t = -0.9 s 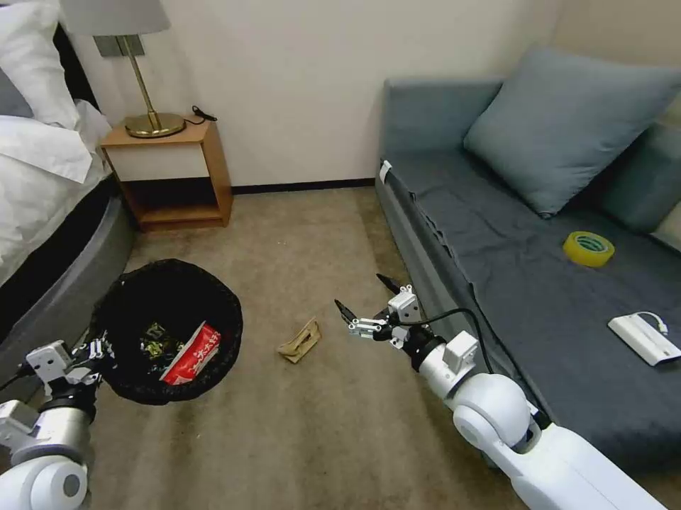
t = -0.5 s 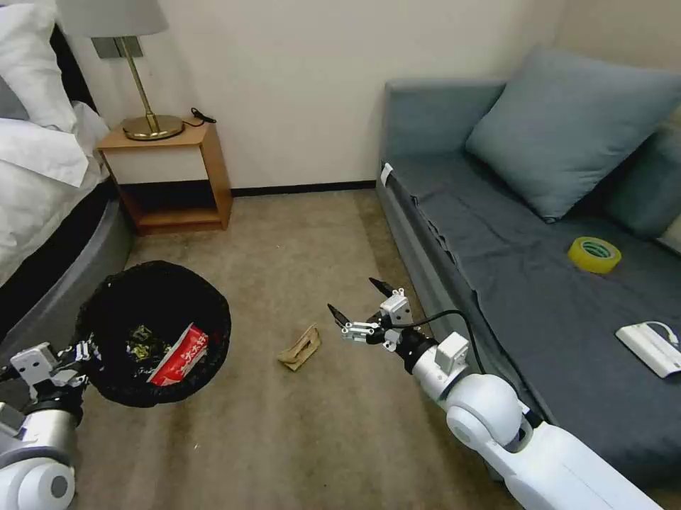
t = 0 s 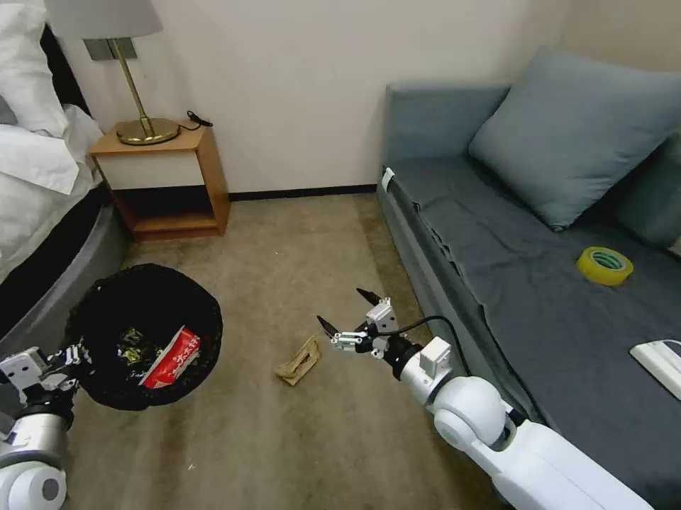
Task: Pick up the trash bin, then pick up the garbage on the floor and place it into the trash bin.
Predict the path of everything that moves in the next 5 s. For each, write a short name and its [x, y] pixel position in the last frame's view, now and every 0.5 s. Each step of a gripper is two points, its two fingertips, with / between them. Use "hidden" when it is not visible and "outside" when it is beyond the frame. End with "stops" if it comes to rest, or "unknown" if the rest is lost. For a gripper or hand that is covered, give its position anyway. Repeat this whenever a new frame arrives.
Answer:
trash bin with black liner: [143, 337] [132, 338] [131, 341] [126, 344] [111, 347] [102, 355] [102, 356] [100, 359] [99, 359] [112, 350] [139, 340]
crumpled brown paper bag: [299, 361] [298, 380] [297, 385] [297, 389] [297, 389] [297, 389] [297, 389] [296, 388] [293, 381] [276, 340] [270, 225]
robot's left gripper: [79, 332]/[82, 331] [65, 334]/[68, 332] [66, 333]/[69, 332] [52, 339]/[55, 338] [45, 342]/[48, 340] [32, 351]/[35, 350] [34, 354]/[37, 352] [32, 356]/[35, 355] [31, 357]/[34, 355] [47, 344]/[50, 343] [76, 333]/[79, 332]
robot's right gripper: [360, 291]/[322, 318] [345, 308]/[309, 336] [305, 333]/[272, 361] [315, 372]/[280, 381] [316, 380]/[280, 381] [327, 386]/[292, 387] [314, 390]/[278, 394] [302, 397]/[285, 400] [292, 398]/[292, 398] [270, 358]/[270, 358] [268, 252]/[268, 252]

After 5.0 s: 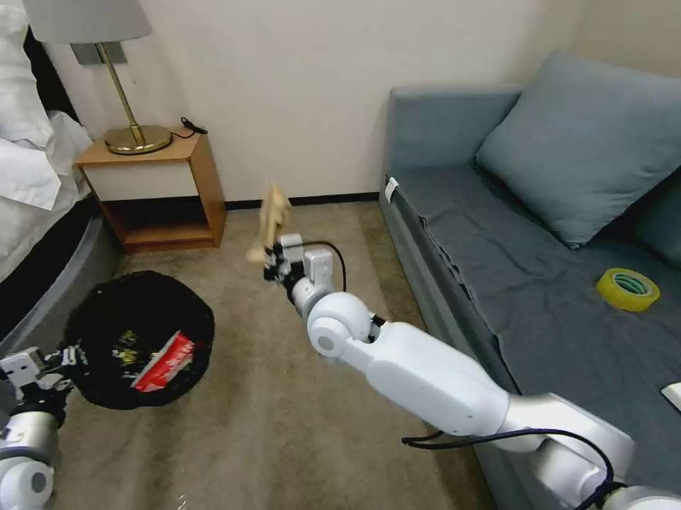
trash bin with black liner: [139, 340] [160, 341] [178, 342] [185, 341] [186, 341] [203, 364] [214, 380] stops
crumpled brown paper bag: [270, 225] [205, 273] [157, 316] [175, 337] [198, 350] [211, 374] [219, 391] [219, 395] [219, 395] hidden hidden
robot's left gripper: [76, 333]/[79, 332] [111, 333]/[113, 332] [122, 334]/[124, 333] [128, 333]/[130, 332] [128, 335]/[130, 334] [143, 361]/[145, 359] [163, 378]/[164, 376] [145, 376]/[168, 359] [140, 341]/[190, 332] [210, 345]/[259, 338] [210, 352]/[262, 344]
robot's right gripper: [268, 252]/[268, 252] [178, 262]/[178, 262] [173, 356]/[172, 357] [192, 366]/[192, 366] [215, 342]/[192, 365] [270, 285]/[228, 319] [305, 290]/[265, 320] [343, 292]/[301, 319] [425, 264]/[376, 278] [498, 286]/[441, 292] [464, 308]/[412, 305]

